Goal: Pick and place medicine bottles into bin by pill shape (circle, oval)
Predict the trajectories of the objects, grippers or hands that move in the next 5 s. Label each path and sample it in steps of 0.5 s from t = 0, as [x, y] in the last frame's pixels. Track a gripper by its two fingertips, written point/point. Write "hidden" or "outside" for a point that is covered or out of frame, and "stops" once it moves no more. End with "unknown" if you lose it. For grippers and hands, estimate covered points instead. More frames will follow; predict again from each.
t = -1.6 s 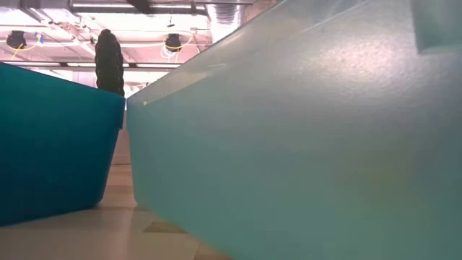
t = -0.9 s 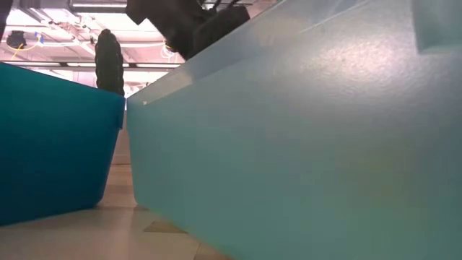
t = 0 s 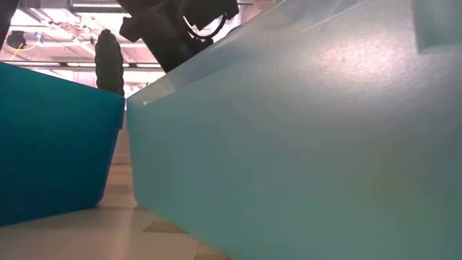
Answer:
left gripper: [220, 152]/[245, 147] [230, 132]/[252, 127] [240, 112]/[259, 107] outside outside outside outside outside outside outside outside

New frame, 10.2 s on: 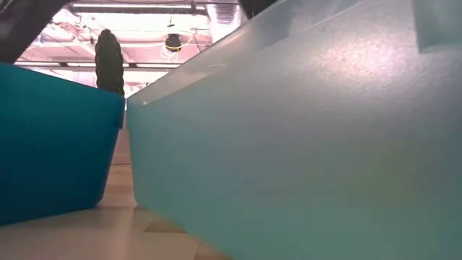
amber medicine bottle: hidden hidden hidden hidden hidden hidden [278, 6] [234, 9] hidden hidden hidden

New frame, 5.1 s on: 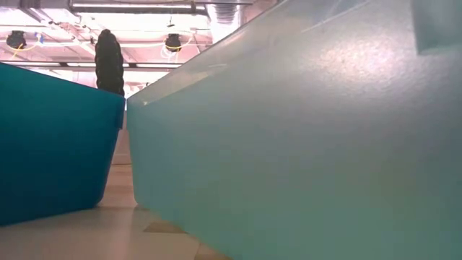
left gripper: outside outside outside outside [85, 4]/[98, 23] [89, 8]/[101, 26] [81, 5]/[95, 24] [89, 24]/[100, 42] stops

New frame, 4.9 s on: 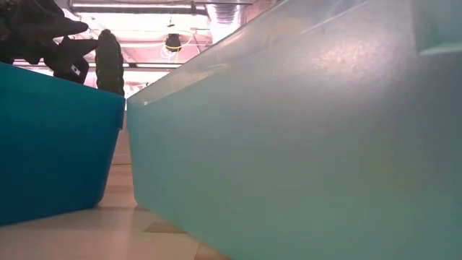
left gripper: [88, 27]/[100, 43] [88, 27]/[100, 43] [89, 27]/[100, 43] [89, 27]/[100, 43] [89, 27]/[100, 43] [89, 27]/[100, 43] [89, 27]/[100, 43] [89, 27]/[100, 43] [89, 27]/[100, 43] [107, 52]/[115, 61] [121, 69]/[126, 73]

